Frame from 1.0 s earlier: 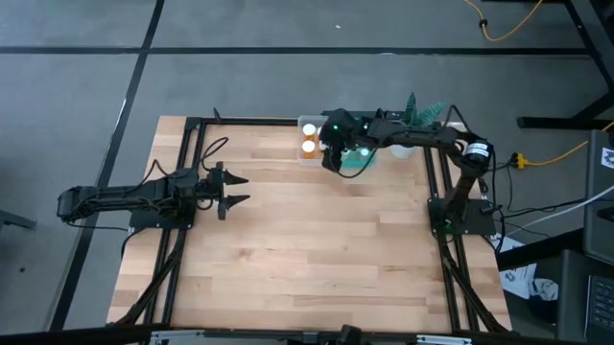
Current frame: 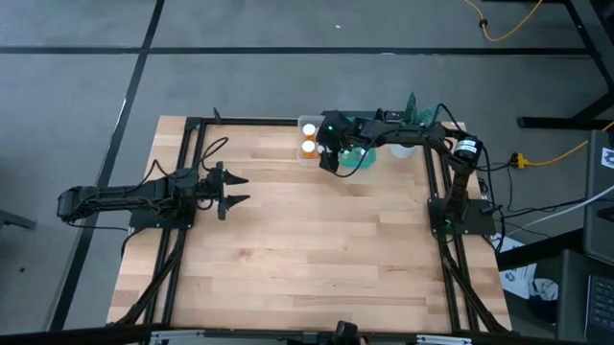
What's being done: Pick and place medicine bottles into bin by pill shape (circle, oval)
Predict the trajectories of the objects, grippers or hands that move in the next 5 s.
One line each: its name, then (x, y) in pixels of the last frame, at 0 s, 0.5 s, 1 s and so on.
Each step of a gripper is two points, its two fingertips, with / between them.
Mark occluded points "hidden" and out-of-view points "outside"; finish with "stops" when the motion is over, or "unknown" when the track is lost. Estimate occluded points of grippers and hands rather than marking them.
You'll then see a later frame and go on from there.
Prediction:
robot's right gripper: (321, 155)/(326, 141) (313, 149)/(317, 133) (322, 164)/(325, 149) (320, 155)/(324, 139) (314, 192)/(315, 177) (352, 206)/(352, 188) (389, 211)/(386, 192) (388, 216)/(385, 198) stops

